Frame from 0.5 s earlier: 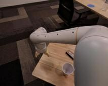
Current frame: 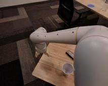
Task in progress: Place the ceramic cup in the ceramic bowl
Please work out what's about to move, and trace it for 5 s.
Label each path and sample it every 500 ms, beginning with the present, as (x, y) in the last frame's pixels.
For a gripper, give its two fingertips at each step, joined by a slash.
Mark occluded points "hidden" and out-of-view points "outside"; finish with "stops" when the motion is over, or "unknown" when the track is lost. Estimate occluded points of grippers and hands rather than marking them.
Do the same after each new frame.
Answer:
robot's right gripper: (38, 57)/(49, 55) (38, 57)/(49, 55) (38, 57)/(49, 55) (38, 57)/(49, 55) (38, 57)/(48, 55) (40, 58)/(51, 57) (49, 58)/(61, 58) (50, 58)/(61, 59) (52, 60)/(63, 62) (55, 63)/(67, 65) (58, 67)/(69, 69)

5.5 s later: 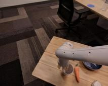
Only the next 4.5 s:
pale lavender cup: (68, 69) (73, 65) (84, 63) (89, 62) (101, 57) (100, 56) (95, 56) (93, 58) (96, 61) (97, 62)
robot's right gripper: (61, 67)/(65, 67) (66, 63)/(68, 63) (80, 59)/(81, 60) (87, 58)/(88, 58) (97, 53)/(98, 54) (96, 53)/(97, 53) (90, 53)/(91, 54) (89, 55)/(90, 56) (92, 58)/(93, 59) (90, 57)/(96, 60)

